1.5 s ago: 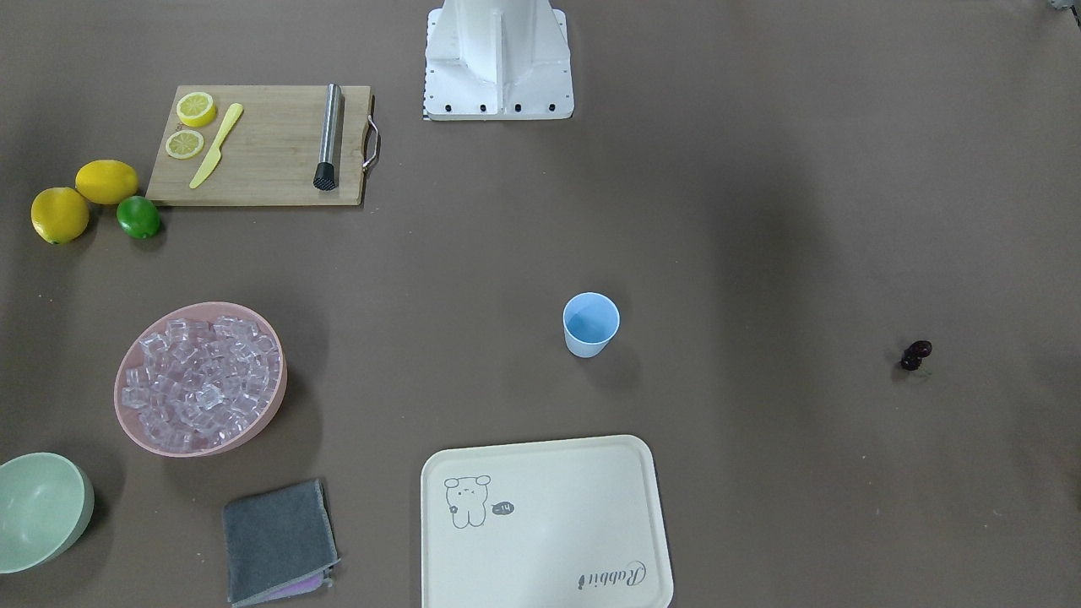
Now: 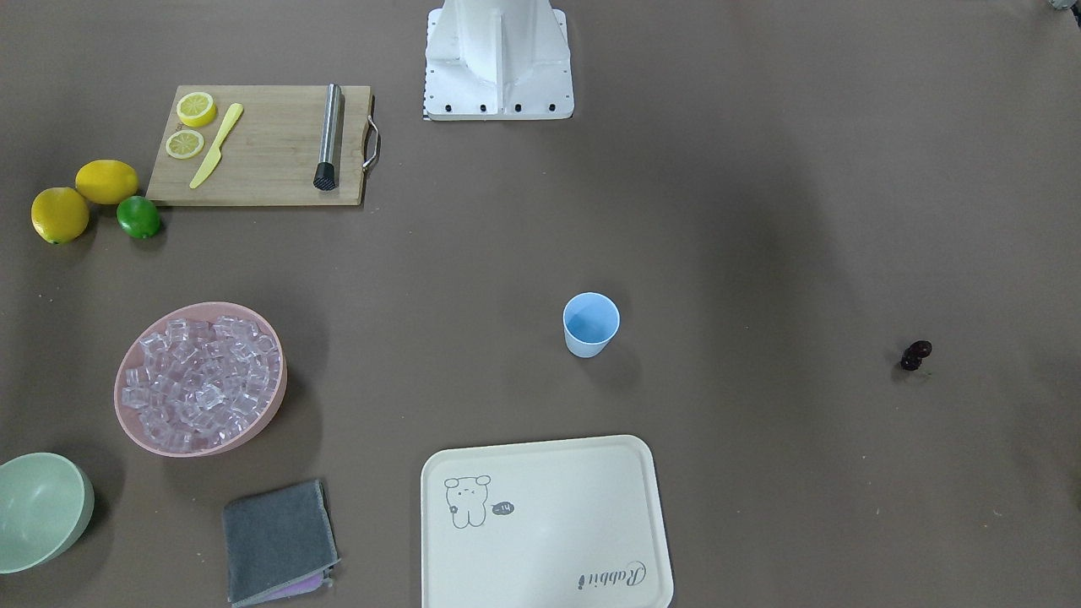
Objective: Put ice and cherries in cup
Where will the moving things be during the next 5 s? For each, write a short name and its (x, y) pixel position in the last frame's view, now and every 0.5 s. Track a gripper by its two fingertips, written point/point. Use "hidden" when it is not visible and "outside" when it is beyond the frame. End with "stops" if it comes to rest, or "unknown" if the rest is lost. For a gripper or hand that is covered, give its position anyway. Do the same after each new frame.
robot's right gripper: outside (19, 305)/outside (275, 345)/(200, 385) (292, 370)/(227, 421) (268, 365)/(210, 419) (268, 361)/(213, 413) (270, 363)/(216, 413) (269, 367)/(217, 417) (268, 372)/(222, 416) (267, 377)/(232, 410) (262, 382)/(238, 406)

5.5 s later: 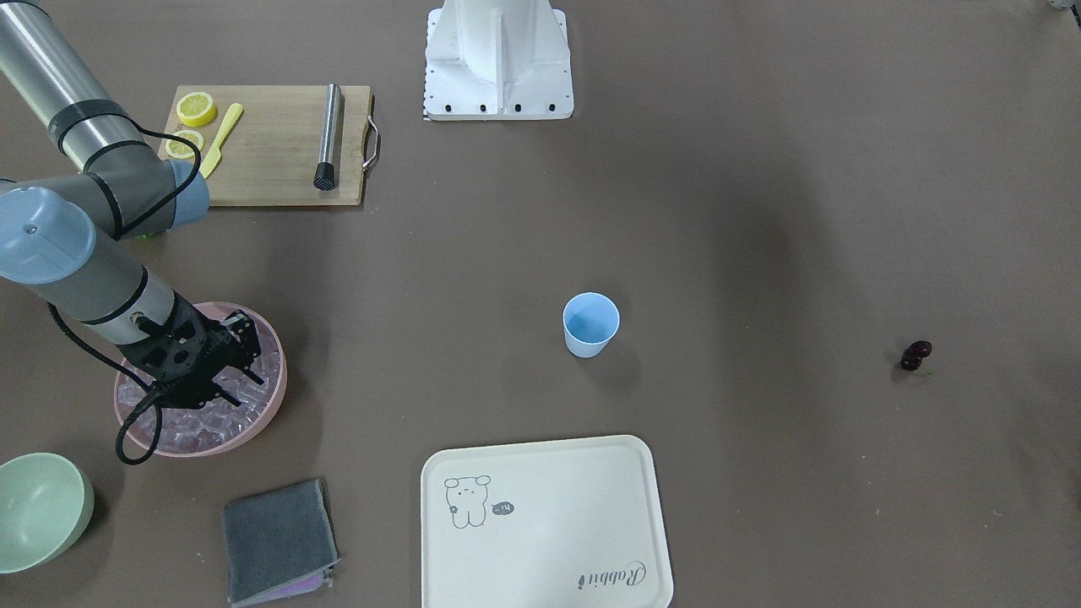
clear ice cube: (250, 393) (247, 393) (244, 392) (276, 383) (425, 346) (574, 309) (610, 302) hidden hidden hidden hidden
robot's left gripper: outside outside outside outside outside outside/(1077, 316) outside/(1075, 315) outside/(1073, 313) outside/(1073, 313) outside/(1069, 316) outside/(1056, 319)
robot's right gripper: (260, 384)/(241, 402) (258, 383)/(241, 399) (247, 385)/(229, 402) (278, 371)/(258, 389) (484, 325)/(464, 339) (612, 293)/(591, 303) (619, 293)/(600, 302) (609, 298)/(590, 307) (614, 298)/(578, 314) (541, 322)/(489, 344) (309, 368)/(246, 377)

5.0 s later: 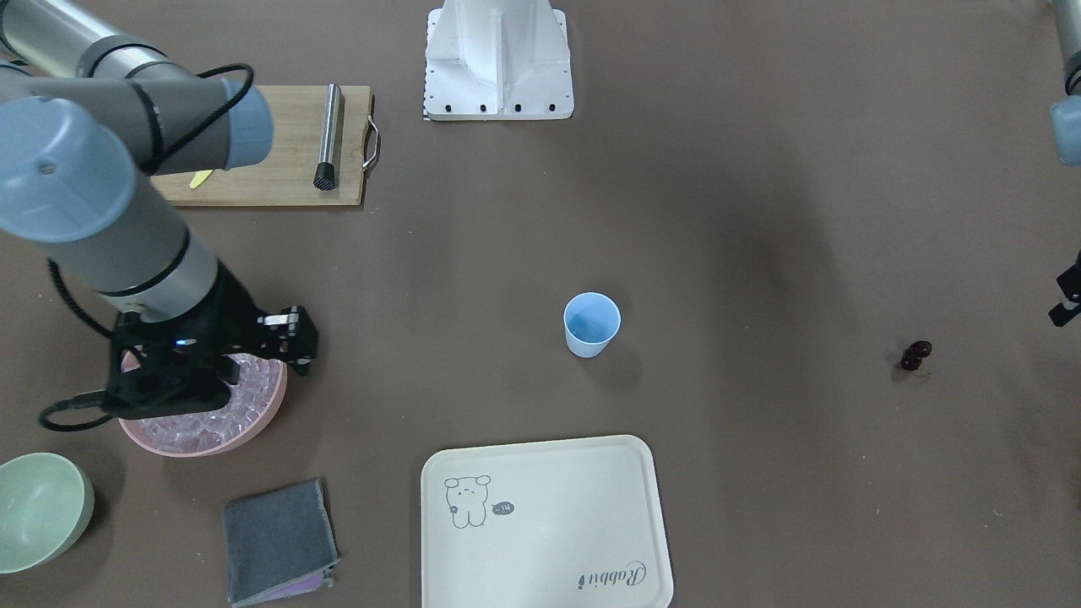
clear ice cube: hidden hidden (211, 397) (211, 397) (211, 397) (211, 397) (211, 397) (211, 397) (211, 397) (210, 402) (255, 394)
robot's left gripper: outside/(1057, 319) outside/(1050, 319) outside/(1043, 318) outside/(1030, 320) outside/(1029, 319) outside/(1027, 320) outside/(1026, 324) stops
robot's right gripper: (315, 368)/(252, 377) (206, 359)/(127, 365) (219, 354)/(142, 359) (230, 382)/(159, 389) (231, 389)/(163, 397) (231, 393)/(179, 399) (237, 395)/(186, 401) (234, 396)/(188, 401) (223, 397)/(201, 400) (211, 404)/(194, 406) (261, 395)/(243, 399)

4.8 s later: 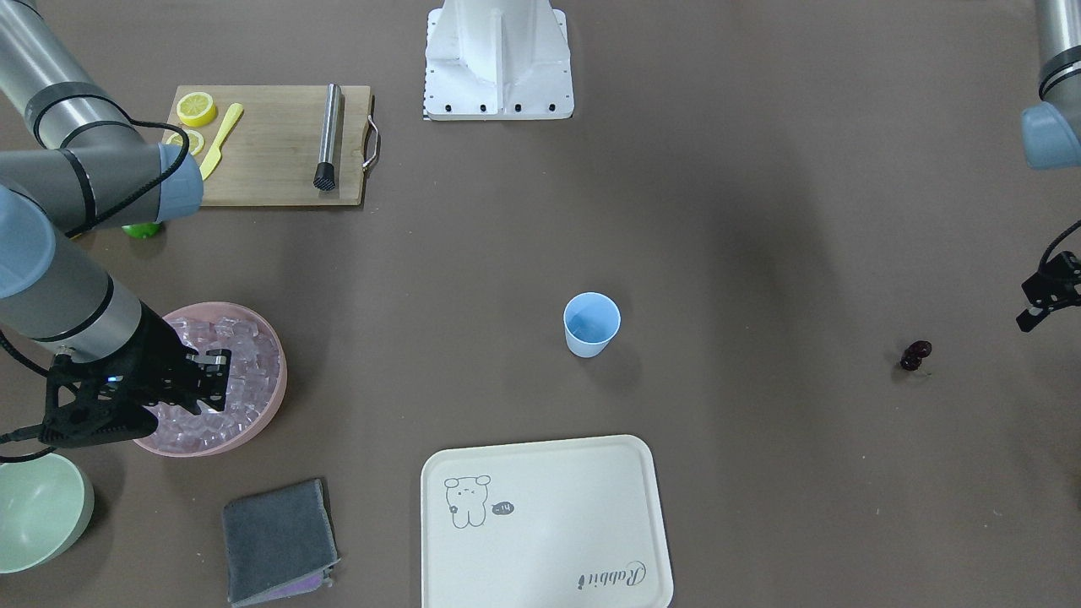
clear ice cube: (209, 405) (358, 369) (506, 332) (583, 318) (590, 325) (596, 333) stops
robot's left gripper: outside/(1023, 324) outside/(1009, 328) (1078, 347)/(1005, 331) (1076, 347)/(1003, 331) (1075, 345)/(1004, 329) stops
robot's right gripper: (227, 404)/(209, 407) (400, 358)/(382, 361) (563, 308)/(546, 310) (596, 322)/(580, 325) (608, 314)/(581, 319) (503, 341)/(434, 356) (273, 364)/(198, 386) (230, 357)/(157, 381) (223, 349)/(159, 375) (212, 350)/(165, 373) (204, 354)/(164, 376)

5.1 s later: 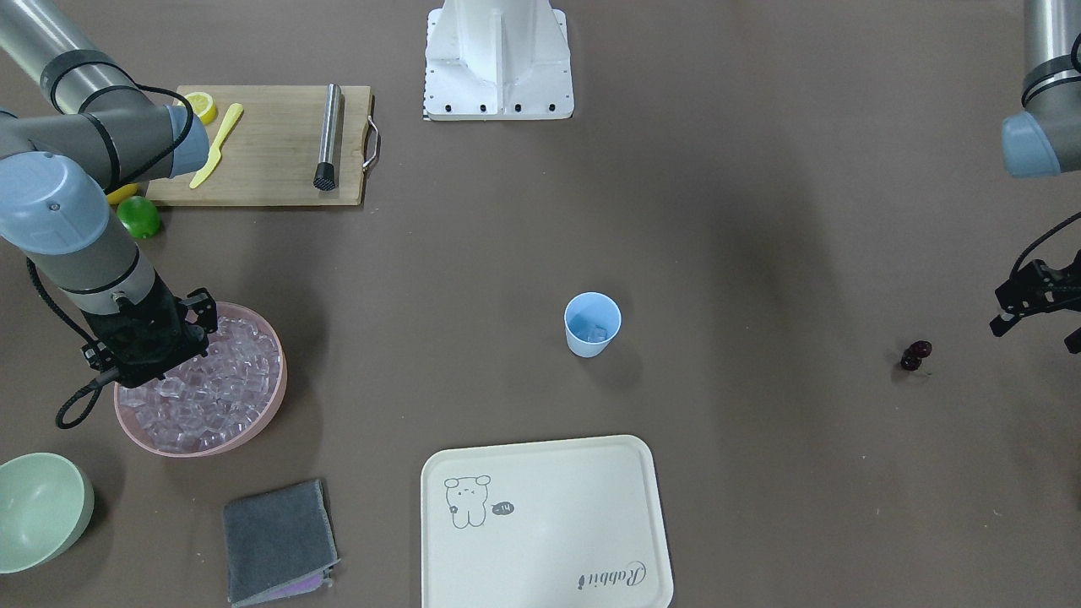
clear ice cube: (182, 363) (182, 363) (182, 363) (197, 359) (261, 339) (325, 319) (408, 296) (567, 266) (582, 282) (597, 297) (593, 315)
robot's left gripper: (1066, 346)/(996, 329) (1065, 348)/(994, 332) (1061, 350)/(990, 334) (1059, 352)/(987, 336) (1059, 352)/(987, 335) (1058, 352)/(986, 336) (1053, 352)/(982, 335) (1047, 351)/(977, 334) (1037, 350)/(968, 333) (1035, 348)/(966, 331) (1021, 348)/(953, 330)
robot's right gripper: (203, 354)/(165, 376) (204, 353)/(164, 375) (200, 352)/(162, 374) (193, 358)/(166, 373) (190, 361)/(171, 372) (217, 354)/(195, 364) (429, 288)/(409, 293) (607, 266)/(589, 269) (620, 282)/(601, 284) (608, 305)/(588, 306) (601, 322)/(582, 324)

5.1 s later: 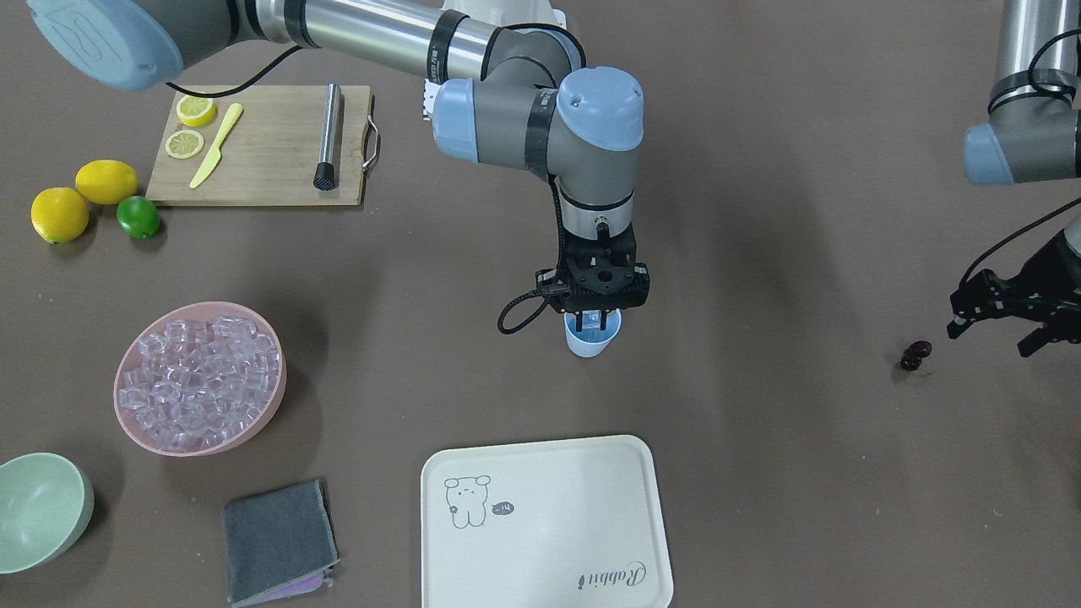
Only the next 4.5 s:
dark cherries: (915, 355) (915, 355) (915, 355) (915, 355) (912, 357) (910, 359) (912, 361) (918, 365) (875, 358) (801, 345)
robot's left gripper: (1020, 348)/(953, 330) (1014, 350)/(948, 332) (1000, 353)/(936, 337) (981, 375)/(918, 359) (956, 368)/(897, 353) (939, 364)/(887, 352) (922, 364)/(903, 359) (922, 367)/(908, 363) (899, 368)/(885, 365) (774, 336)/(760, 334)
robot's right gripper: (601, 324)/(582, 326) (608, 322)/(576, 326) (581, 315)/(512, 327) (323, 323)/(246, 348) (2, 269)/outside outside outside outside outside outside

